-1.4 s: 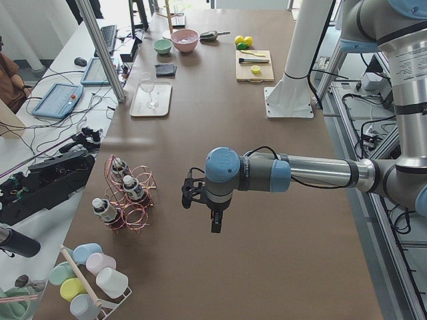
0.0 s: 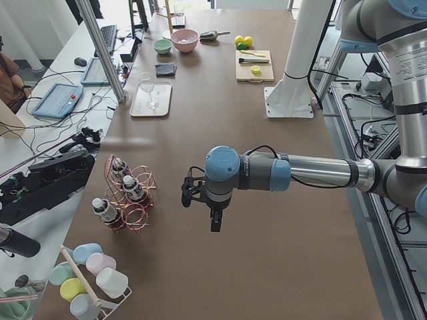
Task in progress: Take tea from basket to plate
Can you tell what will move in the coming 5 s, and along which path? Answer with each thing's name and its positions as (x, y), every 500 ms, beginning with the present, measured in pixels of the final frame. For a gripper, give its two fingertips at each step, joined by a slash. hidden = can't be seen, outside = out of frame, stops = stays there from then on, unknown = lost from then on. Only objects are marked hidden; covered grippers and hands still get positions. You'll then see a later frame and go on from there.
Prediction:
robot's left gripper: (215, 227)/(217, 202) (215, 226)/(216, 202) (215, 224)/(217, 200) (214, 224)/(215, 199) (198, 208)/(198, 183) (166, 187)/(156, 165) (148, 174)/(125, 159) (131, 179)/(104, 170) (119, 178)/(92, 171) (118, 175)/(91, 170) (121, 174)/(96, 170)
robot's right gripper: (210, 2)/outside (209, 1)/outside (207, 1)/outside (206, 5)/(203, 3) (207, 10)/(199, 9) (203, 13)/(192, 13) (197, 18)/(185, 16) (200, 21)/(187, 18) (203, 28)/(189, 24) (206, 31)/(192, 28) (209, 32)/(194, 30)

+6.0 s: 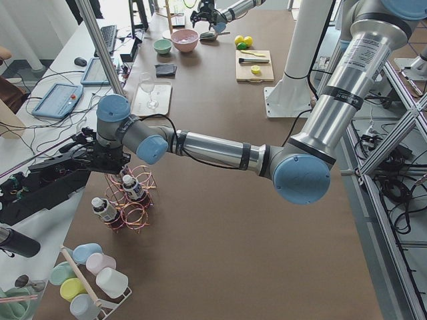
copper wire basket: (130, 197) (142, 177) (156, 157) (178, 133) (201, 109) (209, 99) (215, 89) (213, 89) (212, 89) (213, 91) (213, 93)
tea bottle with white cap: (122, 173) (133, 154) (144, 135) (167, 115) (190, 95) (199, 85) (207, 75) (204, 76) stops
tea bottle with white cap: (136, 191) (150, 170) (164, 150) (186, 127) (208, 105) (216, 95) (223, 86) (220, 86) stops
tea bottle with white cap: (108, 213) (122, 192) (137, 170) (163, 145) (189, 121) (198, 109) (205, 99) stops
robot's left gripper: (112, 169)/(105, 168) (112, 151)/(106, 150) (142, 119)/(136, 117) (177, 97)/(171, 95) (195, 75)/(190, 74) (211, 62)/(206, 61) (212, 59)/(208, 59) (208, 60)/(204, 59) (209, 60)/(205, 59) (210, 61)/(206, 61) (210, 63)/(206, 62)
robot's right gripper: (209, 30)/(194, 28) (209, 30)/(194, 28) (209, 30)/(194, 28) (209, 30)/(194, 28) (209, 31)/(194, 28) (210, 32)/(196, 30) (212, 34)/(197, 32) (213, 36)/(199, 34) (215, 38)/(200, 36) (218, 40)/(203, 39) (223, 48)/(208, 48)

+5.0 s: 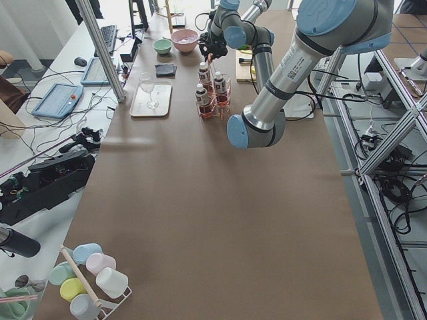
tea bottle with white cap: (206, 79) (205, 79) (204, 79) (204, 79) (204, 79) (204, 78) (201, 72) (196, 62) (182, 44) (168, 41) (158, 52)
robot's right gripper: (223, 49)/(208, 49) (218, 54)/(203, 53) (206, 58)/(191, 56) (208, 67)/(194, 64) (209, 68)/(195, 66) (208, 68)/(197, 67) (204, 65)/(198, 64) (198, 51)/(192, 50) (182, 26)/(177, 25) (158, 17)/(153, 15) (149, 34)/(146, 31)

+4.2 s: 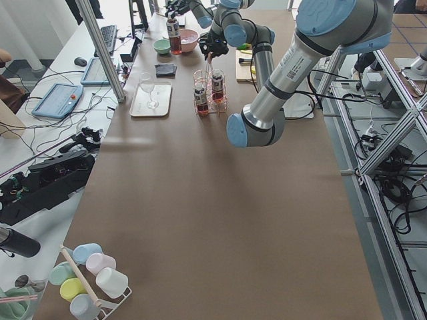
copper wire basket: (210, 89) (208, 91) (204, 95) (185, 122) (158, 156) (130, 191) (127, 194) (130, 191) stops
tea bottle with white cap: (174, 35) (164, 46) (154, 56) (154, 68) (155, 72) (157, 75) stops
tea bottle with white cap: (218, 86) (215, 88) (212, 93) (193, 118) (166, 151) (138, 185) stops
tea bottle with white cap: (201, 99) (197, 101) (192, 105) (170, 133) (140, 171) (111, 208) (110, 211) (115, 208) stops
robot's left gripper: (210, 61)/(206, 61) (209, 59)/(205, 58) (202, 65)/(198, 63) (175, 93)/(169, 91) (128, 137)/(122, 136) (107, 168)/(100, 167) (107, 168)/(101, 167) (111, 165)/(101, 163) (122, 159)/(96, 154) (156, 165)/(135, 153) (186, 196)/(174, 176)
robot's right gripper: (172, 19)/(167, 17) (152, 22)/(148, 20) (149, 42)/(146, 39) (149, 55)/(146, 53) (152, 60)/(149, 58) (153, 61)/(150, 58) (154, 55)/(147, 48) (158, 46)/(149, 40) (175, 50)/(166, 46) (202, 36)/(196, 33) (209, 21)/(208, 18)

